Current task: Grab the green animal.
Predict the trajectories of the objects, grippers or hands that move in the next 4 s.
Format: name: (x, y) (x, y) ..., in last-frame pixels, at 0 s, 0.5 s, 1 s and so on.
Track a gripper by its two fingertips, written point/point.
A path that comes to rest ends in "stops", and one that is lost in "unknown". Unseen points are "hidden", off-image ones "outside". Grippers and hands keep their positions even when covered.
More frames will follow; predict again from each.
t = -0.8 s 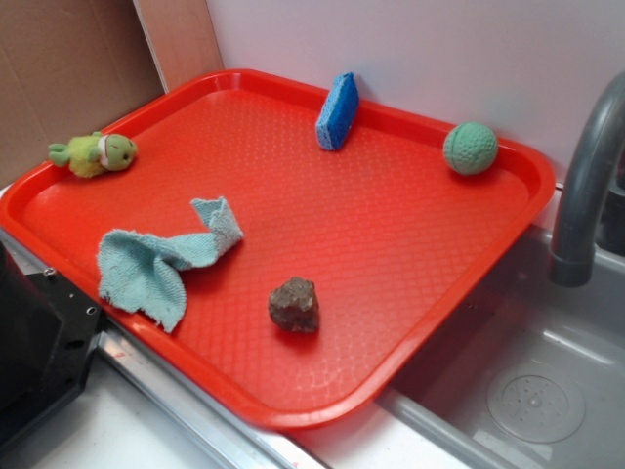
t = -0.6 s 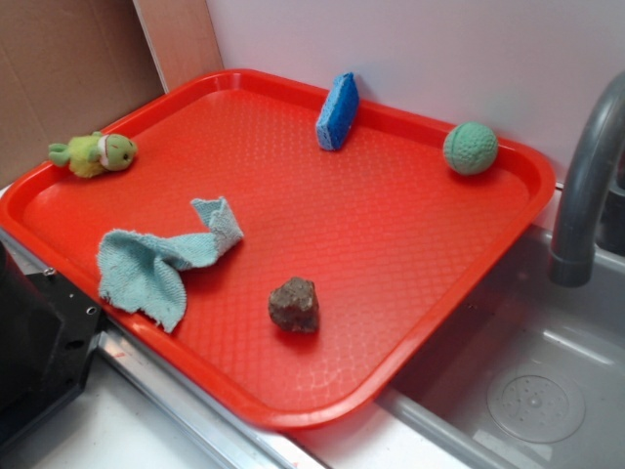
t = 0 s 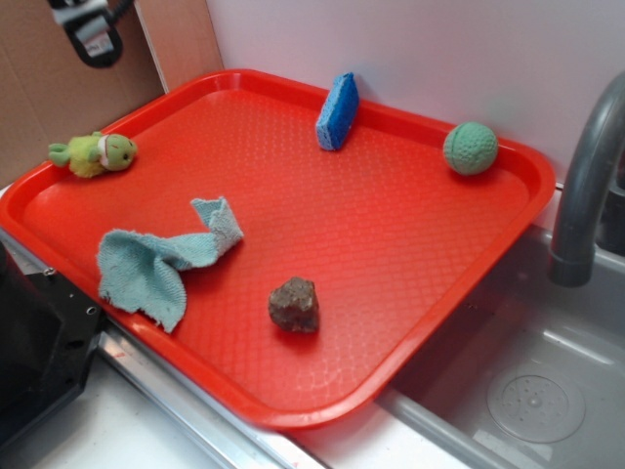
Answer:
green plush animal: (95, 154) (95, 154) (95, 154) (95, 154) (101, 152) (108, 150) (129, 97) (147, 42) (142, 27)
robot's right gripper: (88, 15)/(111, 51) (104, 26)/(117, 64) (117, 74)/(116, 121) (113, 118)/(86, 166) (128, 136)/(101, 175) (136, 159)/(120, 189) (168, 83)/(157, 116) (177, 32)/(183, 54) (147, 7)/(187, 20)

